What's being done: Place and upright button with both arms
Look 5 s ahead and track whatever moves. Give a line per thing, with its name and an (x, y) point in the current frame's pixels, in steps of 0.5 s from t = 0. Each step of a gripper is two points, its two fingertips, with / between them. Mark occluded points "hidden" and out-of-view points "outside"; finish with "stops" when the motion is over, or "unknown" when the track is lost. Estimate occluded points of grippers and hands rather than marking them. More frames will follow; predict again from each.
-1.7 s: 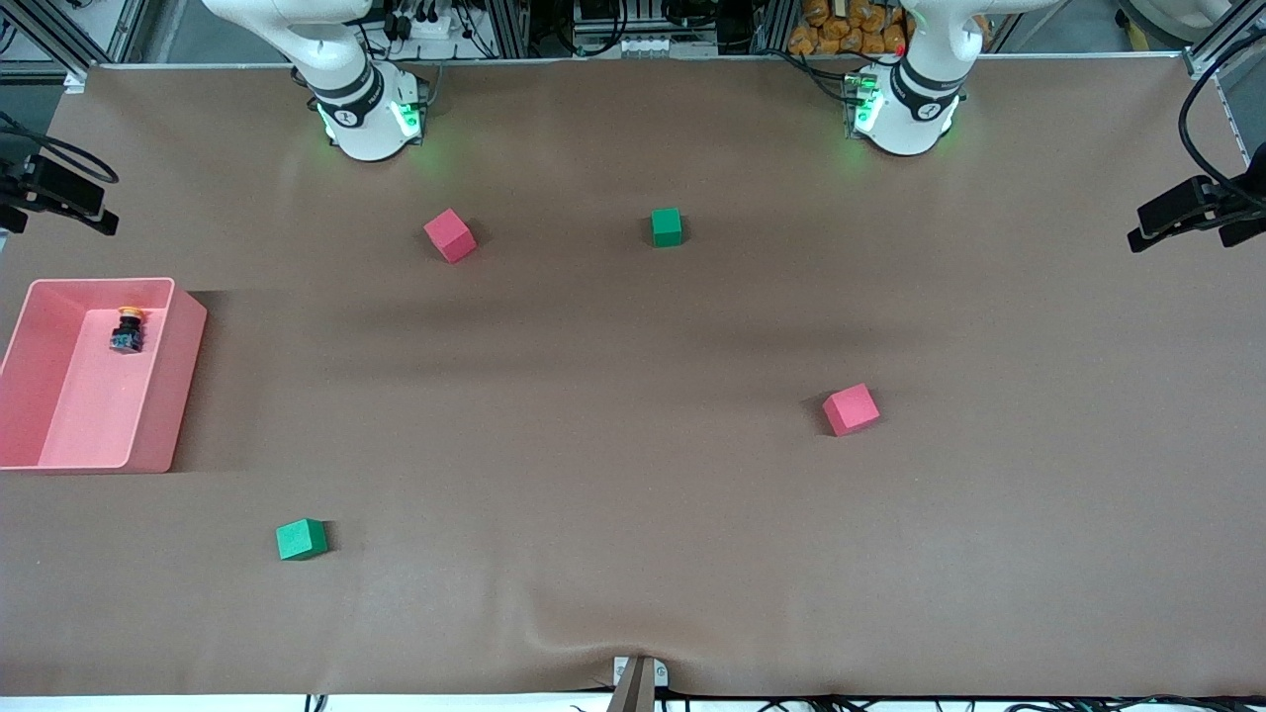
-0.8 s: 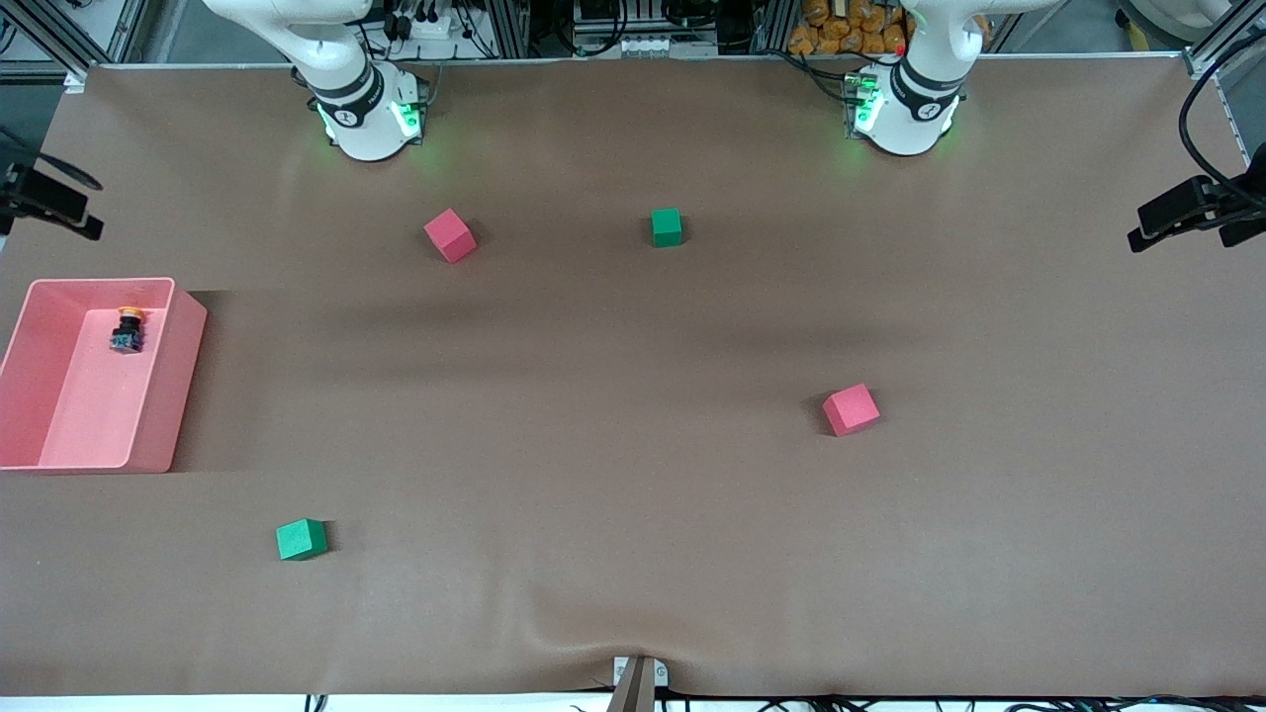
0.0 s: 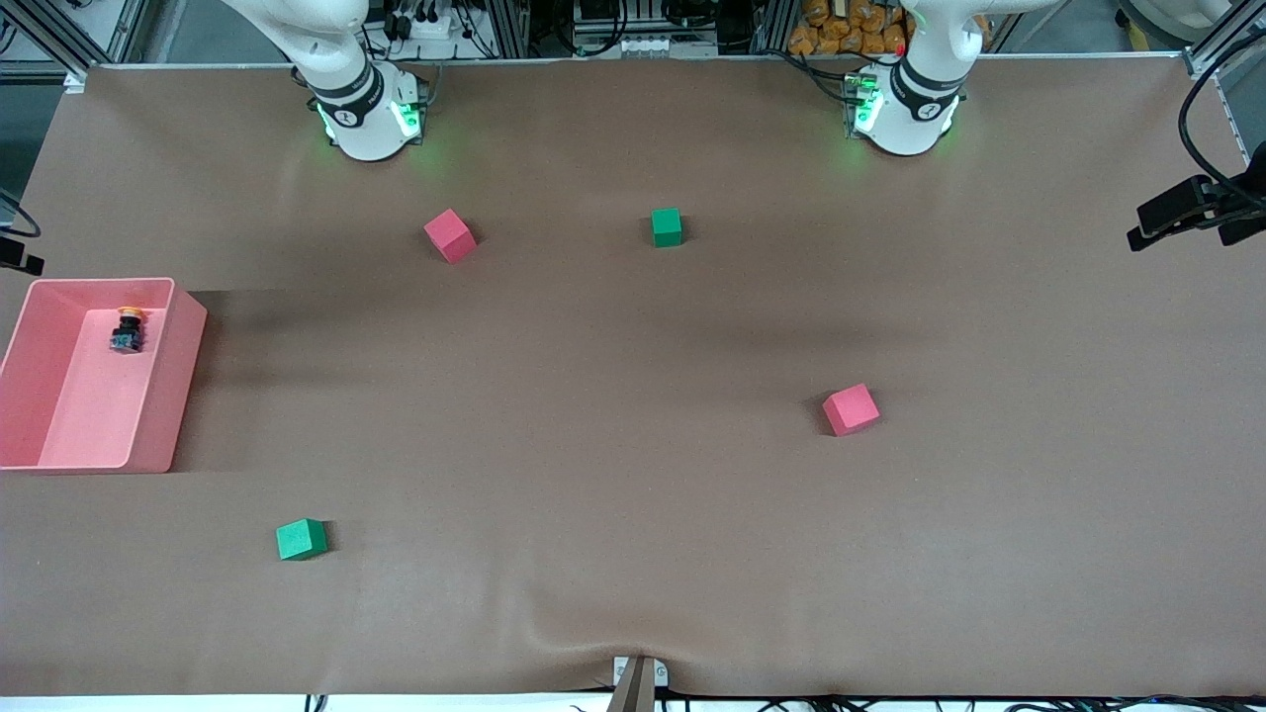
orange-capped push button: (127, 330) (127, 330) (127, 330) (127, 330) (127, 330) (127, 330) (127, 332) (115, 330) (99, 328) (57, 327) (104, 363)
robot's right gripper: outside/(39, 268) outside/(63, 280) (30, 304)/(88, 297) (70, 327)/(121, 317) (98, 328)/(145, 320) (108, 333)/(153, 324) (116, 335)/(148, 329) (123, 334)/(145, 330) (100, 330)/(121, 327) (48, 328)/(72, 324) (33, 355)/(60, 346)

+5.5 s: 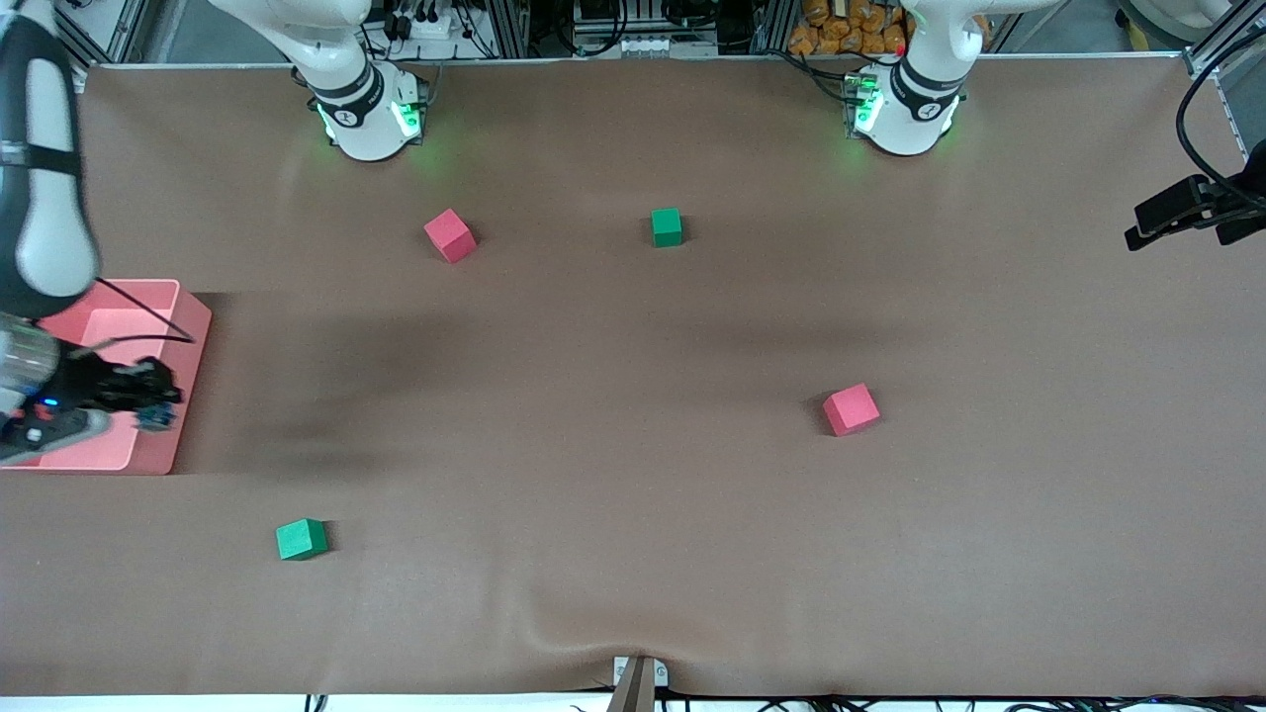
orange-capped push button: (154, 401) (309, 397) (463, 392) (578, 380) (603, 374) stops
robot's left gripper: (1132, 243)/(1217, 236) (1133, 243)/(1217, 236) (1128, 244)/(1211, 238) (1125, 246)/(1208, 239) (1125, 246)/(1207, 240) (1124, 246)/(1207, 240) (1125, 246)/(1207, 240) (1124, 246)/(1207, 240) (1109, 245)/(1191, 242) (986, 258)/(1064, 258) (874, 286)/(946, 286)
robot's right gripper: (152, 407)/(178, 397) (318, 408)/(346, 401) (470, 379)/(497, 374) (567, 382)/(591, 377) (591, 376)/(614, 371) (590, 377)/(612, 374) (585, 377)/(620, 372) (577, 374)/(630, 369) (464, 385)/(525, 385) (311, 394)/(376, 399) (152, 364)/(219, 368)

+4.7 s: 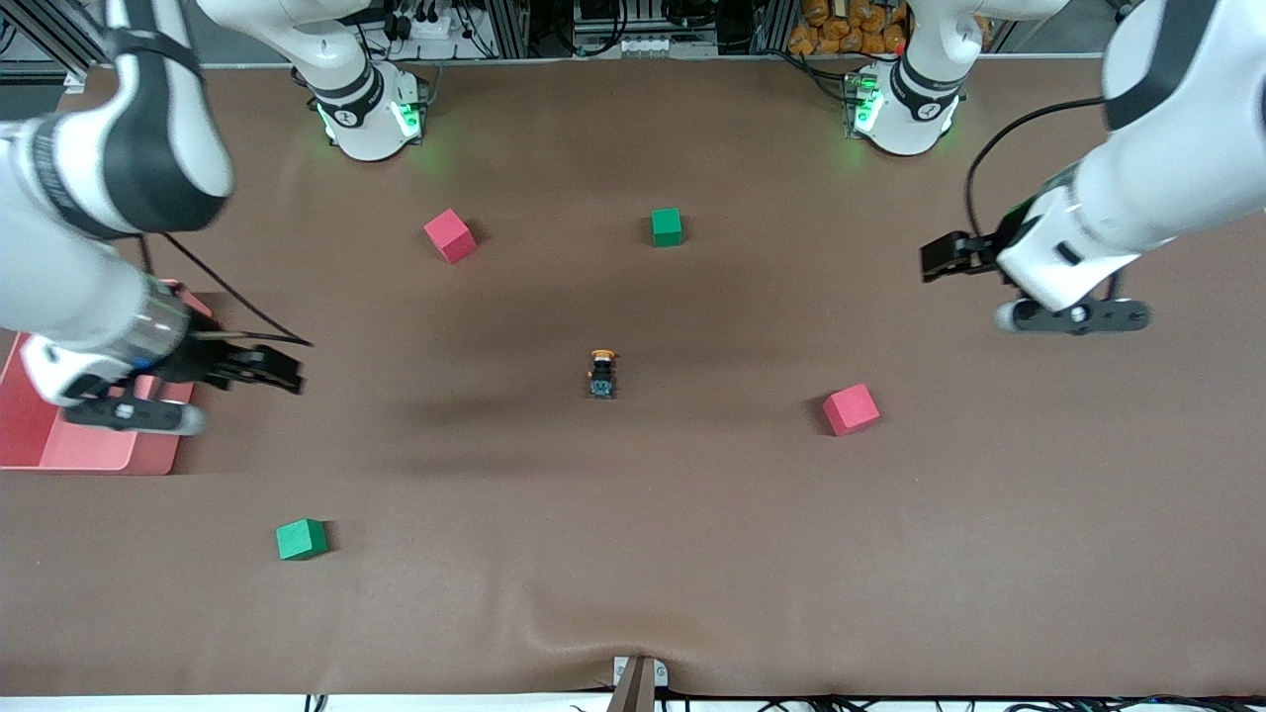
robot's left gripper: (929, 274)/(1003, 275) (827, 298)/(898, 296) (739, 312)/(807, 308) (644, 308)/(709, 298) (586, 296)/(648, 285) (563, 310)/(620, 300) (565, 308)/(619, 300) (572, 312)/(624, 309) (587, 334)/(638, 332) stops
robot's right gripper: (236, 384)/(302, 388) (92, 342)/(163, 347) (20, 281)/(97, 286) outside/(81, 228) (41, 232)/(122, 230) (60, 242)/(138, 241) (72, 259)/(148, 263) stops

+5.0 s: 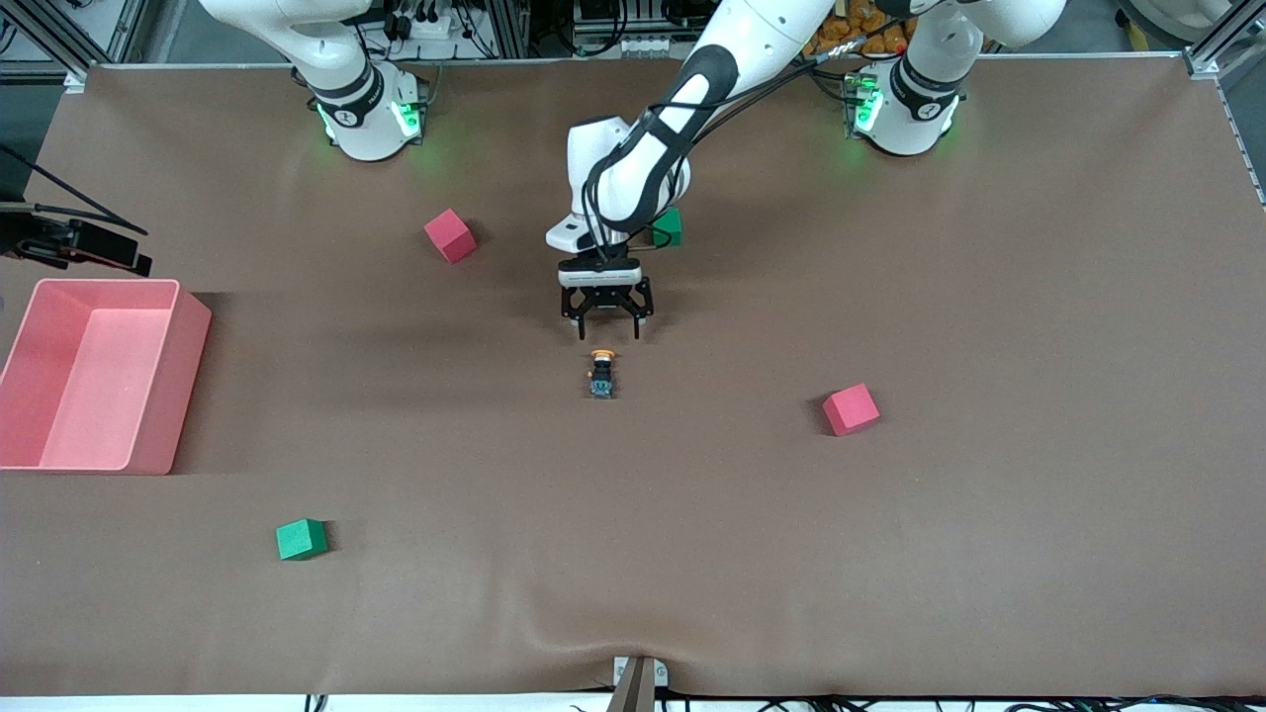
robot's left gripper: (585, 338)/(635, 336) (585, 342)/(631, 341) (585, 347)/(629, 345) (587, 350)/(627, 349) (588, 357)/(626, 356) (592, 360)/(620, 358) (594, 360)/(617, 359) (586, 361)/(609, 360) (578, 365)/(602, 364) (581, 364)/(605, 363) (589, 351)/(614, 349)

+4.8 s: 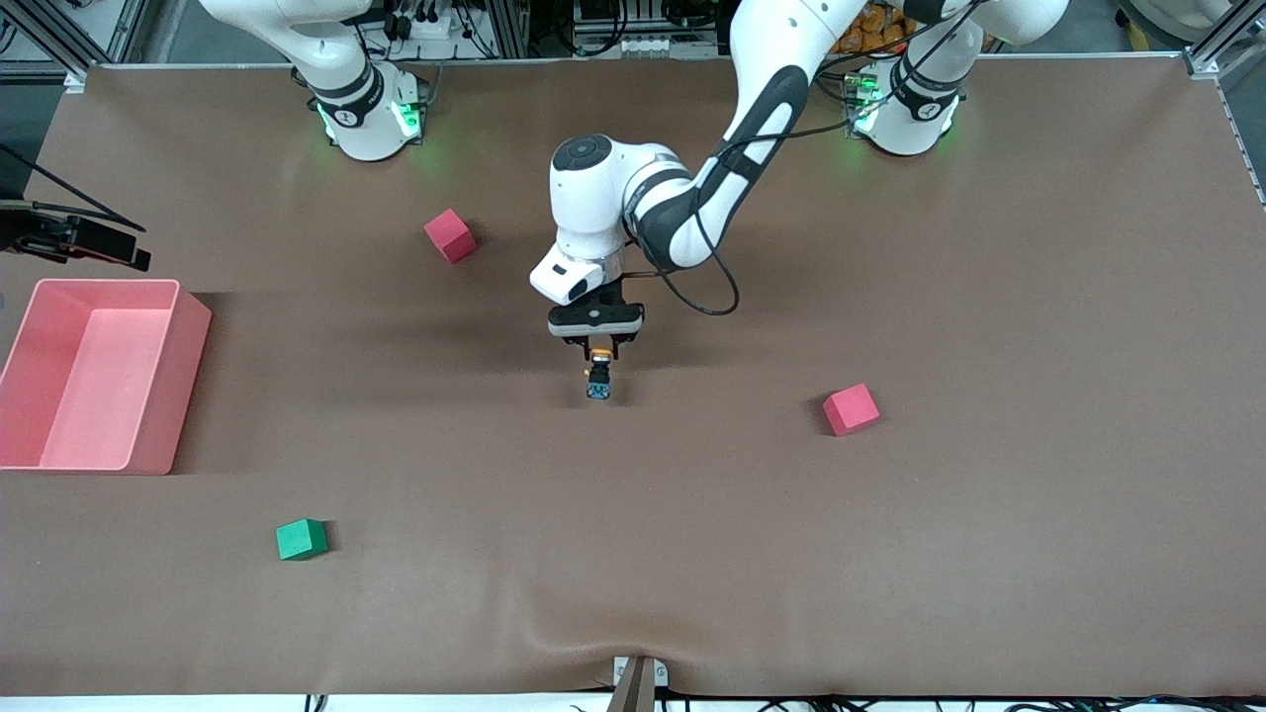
robot's left gripper: (588, 357)/(613, 355) (598, 342)/(623, 341) (608, 350)/(634, 349) (608, 320)/(633, 320) (623, 301)/(647, 301) (626, 293)/(650, 292) (636, 295)/(659, 294) (645, 297)/(668, 296) (645, 297)/(667, 296) (634, 299)/(676, 297) (626, 304)/(678, 301)

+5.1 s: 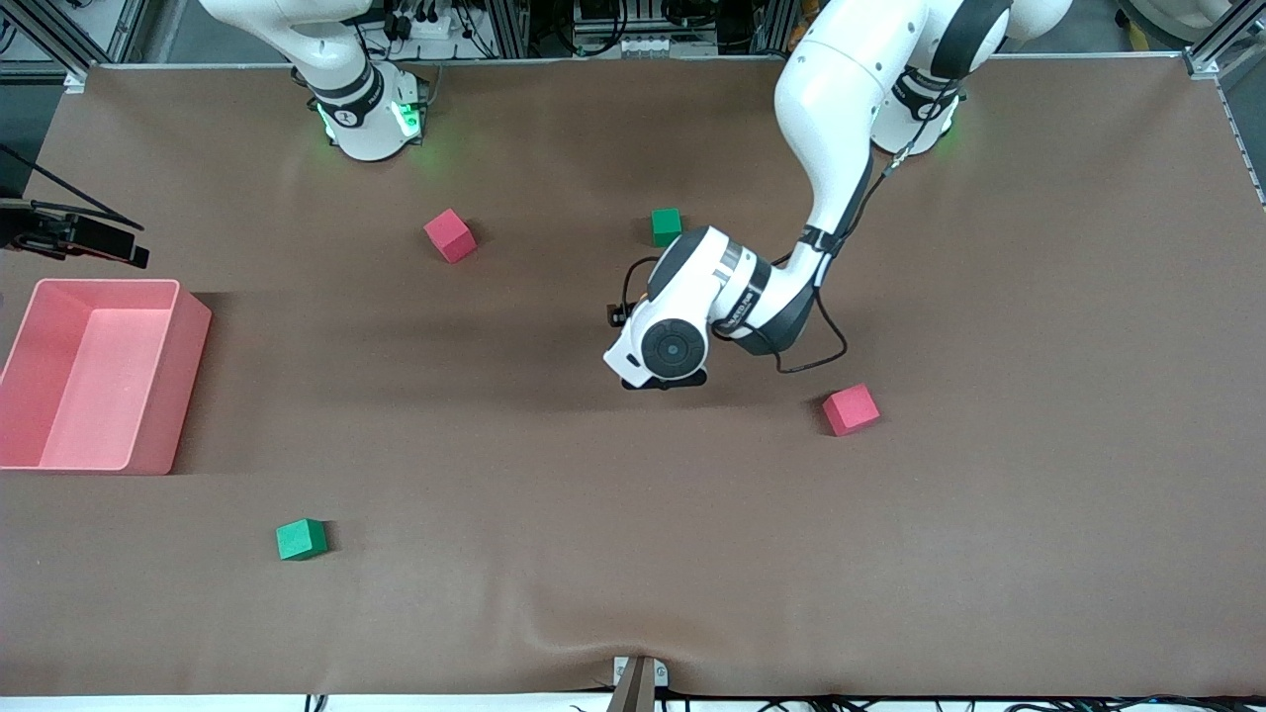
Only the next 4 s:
robot's left gripper: (628, 309)/(681, 305) (653, 335)/(710, 327) (715, 368)/(777, 354) (775, 391)/(840, 379) (895, 412)/(966, 401) (1035, 368)/(1112, 363) (1149, 265)/(1238, 265) (1184, 200)/outside (1176, 207)/outside
robot's right gripper: (70, 252)/(144, 260) (70, 252)/(144, 260) (69, 252)/(143, 259) (60, 258)/(136, 266) (48, 275)/(127, 280) stops

